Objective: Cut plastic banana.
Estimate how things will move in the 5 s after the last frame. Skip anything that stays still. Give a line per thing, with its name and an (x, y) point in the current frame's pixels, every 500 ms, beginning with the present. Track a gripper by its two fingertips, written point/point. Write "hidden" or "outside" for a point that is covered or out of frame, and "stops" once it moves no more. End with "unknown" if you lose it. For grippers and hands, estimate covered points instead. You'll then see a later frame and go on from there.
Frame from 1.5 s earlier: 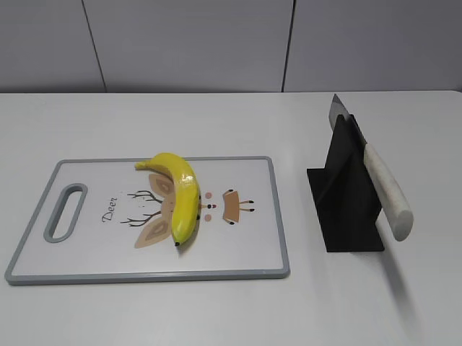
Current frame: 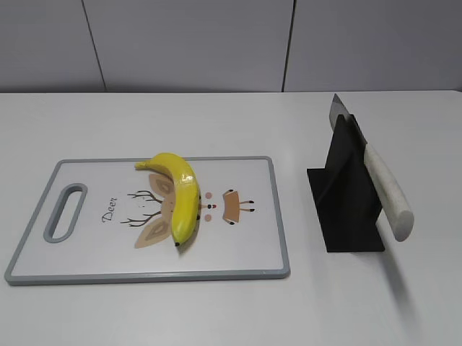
white-handled knife: (370, 164) (370, 164) (370, 164) (370, 164) (370, 164) (370, 164) (372, 164) (387, 144) (392, 79) (340, 76) (283, 78)
robot's right gripper: outside outside outside (421, 173)/outside (371, 190)/(416, 189) (367, 211)/(393, 211) (373, 214)/(388, 214) (393, 188)/(408, 189) (400, 110)/(415, 111) (397, 47)/(410, 43) (349, 64)/(354, 55)

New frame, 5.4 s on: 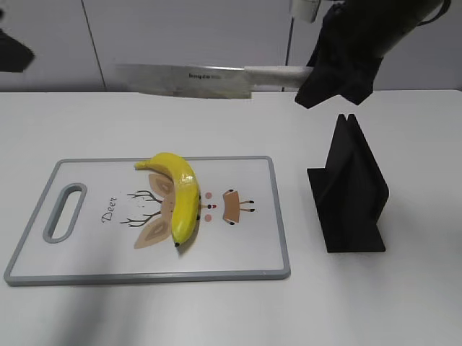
white-handled knife: (232, 80) (211, 90) (190, 101) (194, 129) (204, 167) (208, 150) (211, 133) (214, 116) (233, 95) (253, 73) (289, 45)
robot's left gripper: outside/(18, 62) (103, 82)/(105, 121) (118, 101)/(118, 105) (136, 141)/(136, 142) (152, 179)/(152, 180) (147, 183)/(147, 184) (129, 123)/(129, 125) (125, 102)/(131, 129) (116, 72)/(131, 120) (44, 23)/(75, 71) outside
robot's right gripper: (303, 100)/(304, 91) (258, 111)/(257, 102) (260, 112)/(259, 103) (265, 141)/(264, 132) (267, 183)/(266, 175) (267, 173)/(266, 165) (269, 117)/(268, 108) (277, 116)/(275, 107) (281, 118)/(279, 109) (295, 94)/(299, 86) (305, 63)/(313, 58)

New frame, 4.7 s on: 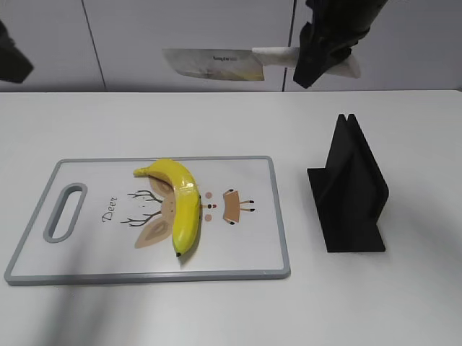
white-handled knife: (261, 63) (312, 30) (349, 4) (334, 28) (374, 87) (397, 133) (391, 160) (385, 179) (380, 185) stops
robot's left gripper: outside/(15, 72) outside outside stops
robot's right gripper: (303, 79)/(309, 73) (310, 48)/(320, 45) outside (356, 50)/(369, 48) (386, 114)/(400, 114) (407, 172)/(422, 173) (398, 206)/(413, 208) (389, 207)/(407, 210) (369, 197)/(426, 197) (449, 206)/outside outside

